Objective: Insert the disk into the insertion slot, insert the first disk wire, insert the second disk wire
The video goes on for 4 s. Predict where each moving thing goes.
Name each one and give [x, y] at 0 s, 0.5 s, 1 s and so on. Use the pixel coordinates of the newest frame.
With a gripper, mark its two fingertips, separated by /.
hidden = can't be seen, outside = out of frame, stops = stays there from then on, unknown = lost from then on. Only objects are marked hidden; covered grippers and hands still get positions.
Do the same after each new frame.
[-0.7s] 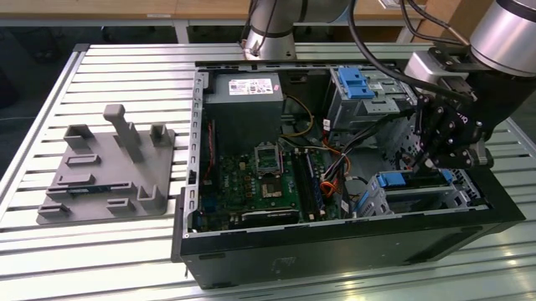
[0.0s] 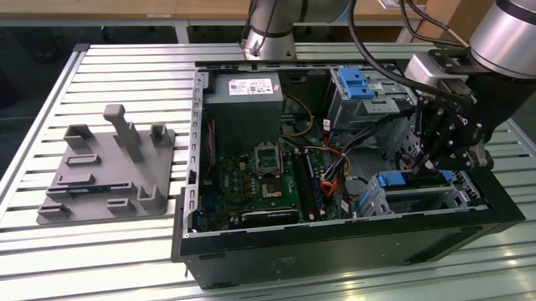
gripper: [418, 172]/[419, 174] [417, 173]/[418, 176] [416, 175]/[417, 177] [415, 174]/[417, 178] [420, 162]/[427, 173] [428, 152]/[435, 163] [436, 141]/[444, 152] [442, 133]/[449, 143] [446, 137]/[446, 138]

